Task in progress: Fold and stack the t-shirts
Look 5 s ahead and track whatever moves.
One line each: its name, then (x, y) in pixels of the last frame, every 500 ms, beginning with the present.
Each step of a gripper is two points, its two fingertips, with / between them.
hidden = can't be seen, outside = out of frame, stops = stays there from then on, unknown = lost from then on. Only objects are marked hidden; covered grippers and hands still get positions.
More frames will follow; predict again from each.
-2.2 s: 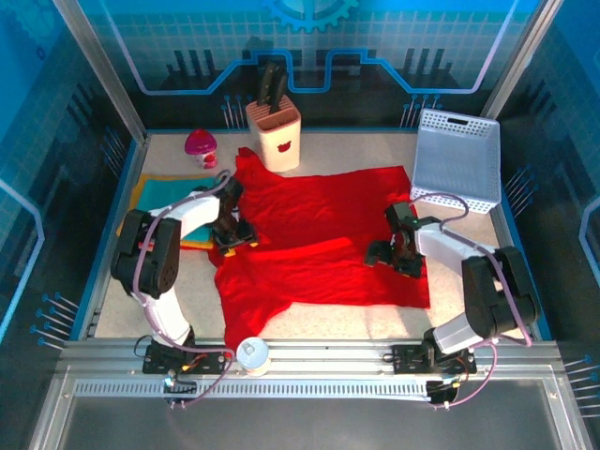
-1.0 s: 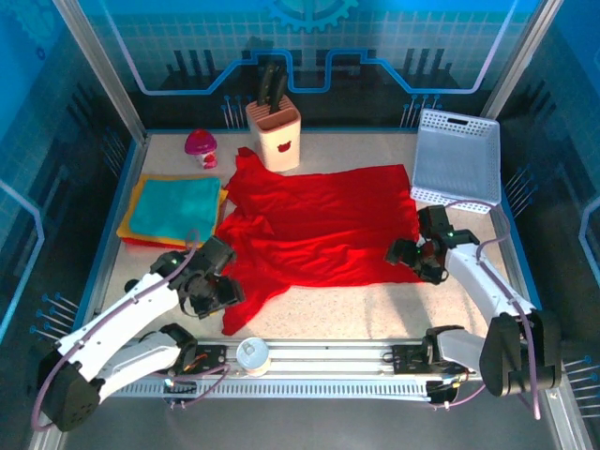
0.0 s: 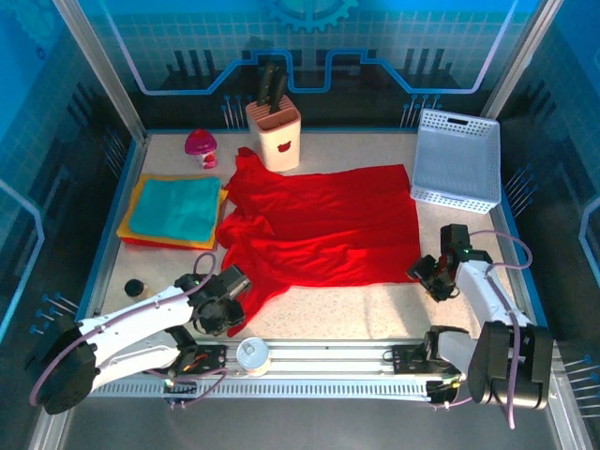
red t-shirt: (312, 233) (312, 233) (312, 233) (312, 238) (314, 240) (314, 231) (313, 216) (313, 226) (314, 236) (315, 246) (317, 255)
robot's left gripper: (216, 312)/(226, 311) (217, 313)/(224, 312) (223, 303)/(223, 302) (218, 306)/(219, 306) (213, 292)/(214, 292) (202, 283)/(203, 283) (190, 227)/(191, 227) (202, 125)/(203, 126) (144, 113)/(145, 114) (131, 91)/(132, 92) (221, 140)/(222, 140)
robot's right gripper: (416, 275)/(429, 290) (414, 273)/(424, 284) (420, 276)/(420, 277) (424, 284)/(424, 285) (429, 280)/(429, 280) (434, 281)/(435, 281) (444, 228)/(444, 229) (464, 151)/(464, 151) (501, 144)/(501, 144) (541, 149)/(542, 150) (438, 197)/(438, 197)

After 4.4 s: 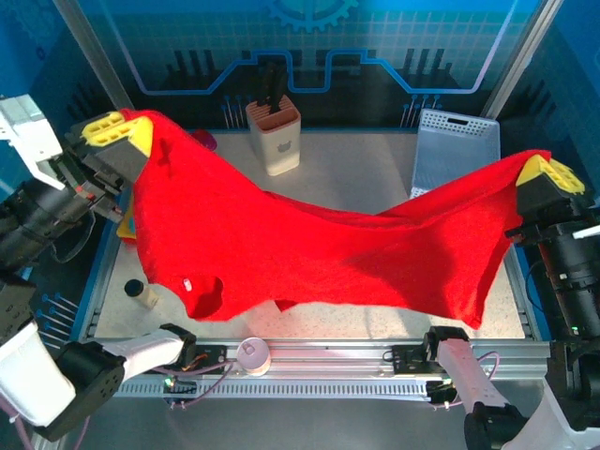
red t-shirt: (314, 244) (317, 253) (319, 262) (321, 270) (322, 273) (322, 277) stops
robot's left gripper: (121, 100)/(122, 101) (215, 120)/(216, 120) (231, 159)/(232, 159) (229, 166)/(230, 166) (225, 194)/(226, 194) (223, 217)/(223, 217) (225, 245)/(225, 244) (226, 255)/(226, 255) (205, 268)/(218, 266) (214, 252)/(237, 253) (246, 189)/(258, 193)
robot's right gripper: (542, 154)/(542, 154) (448, 178)/(448, 179) (422, 204)/(423, 204) (427, 199)/(427, 200) (426, 214)/(426, 215) (430, 229)/(431, 229) (430, 250)/(430, 251) (430, 252)/(430, 253) (419, 244)/(437, 259) (409, 240)/(432, 255) (407, 228)/(429, 241)

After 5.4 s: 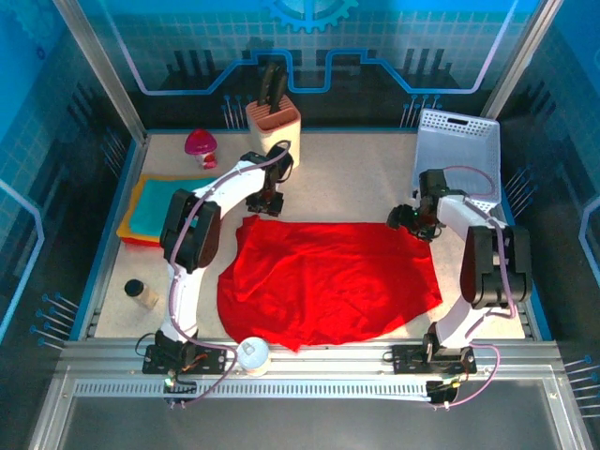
robot's left gripper: (247, 202)/(257, 208) (243, 204)/(251, 210) (238, 208)/(238, 208) (210, 200)/(211, 200) (192, 209)/(205, 208) (232, 227)/(247, 232) (241, 254)/(254, 264) (240, 255)/(250, 263) (232, 261)/(244, 271) (234, 265)/(242, 271) (239, 241)/(239, 242)
robot's right gripper: (395, 225)/(416, 235) (397, 228)/(417, 237) (405, 229)/(418, 236) (412, 230)/(423, 236) (412, 229)/(425, 237) (403, 216)/(426, 228) (400, 232)/(424, 244) stops

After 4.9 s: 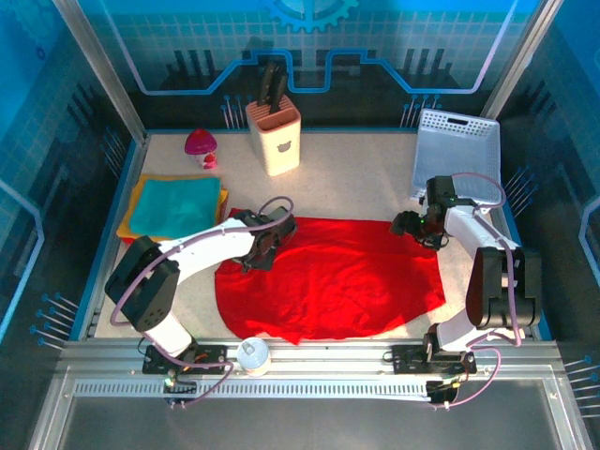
robot's left gripper: (239, 248)/(240, 248) (235, 212)/(236, 212) (233, 213)/(245, 221) (236, 242)/(252, 246) (242, 239)/(257, 240) (240, 243)/(254, 244) (241, 239)/(252, 240) (247, 238)/(247, 238) (242, 237)/(243, 237) (256, 263)/(257, 263) (260, 273)/(263, 273)

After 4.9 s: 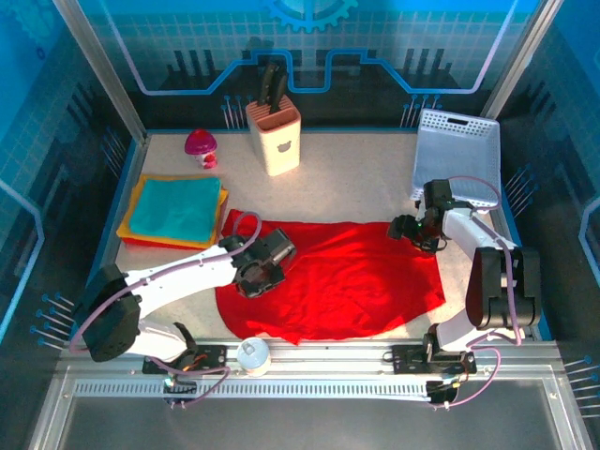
red t-shirt: (322, 277) (322, 277) (322, 277) (322, 277) (322, 277) (322, 277) (321, 279) (321, 279) (321, 275) (323, 255) (323, 253)
robot's left gripper: (258, 271)/(259, 271) (234, 261)/(248, 262) (208, 259)/(220, 258) (213, 261)/(217, 261) (211, 263)/(212, 263) (208, 272)/(209, 272) (205, 291)/(212, 289) (215, 238)/(230, 235) (243, 235)/(253, 235) (252, 208)/(261, 208) (247, 209)/(256, 208)
robot's right gripper: (396, 235)/(418, 246) (396, 235)/(418, 246) (395, 235)/(417, 246) (395, 235)/(417, 246) (393, 236)/(415, 247) (392, 238)/(413, 248) (389, 238)/(411, 248) (385, 229)/(408, 238) (374, 235)/(398, 243) (368, 205)/(390, 212) (380, 213)/(402, 221)

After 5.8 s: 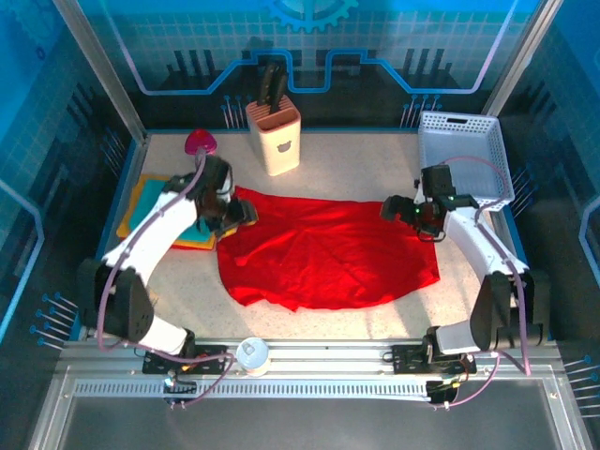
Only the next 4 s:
robot's left gripper: (219, 223)/(239, 222) (223, 295)/(238, 295) (229, 294)/(242, 294) (231, 291)/(234, 291) (229, 280)/(230, 280) (232, 254)/(232, 254) (259, 217)/(268, 218) (238, 245)/(249, 247) (237, 251)/(250, 253)
robot's right gripper: (391, 211)/(420, 224) (398, 242)/(428, 257) (413, 266)/(438, 284) (415, 270)/(429, 282) (424, 271)/(424, 272) (424, 247)/(425, 247) (425, 248)/(425, 248) (421, 246)/(423, 248) (418, 247)/(420, 249)

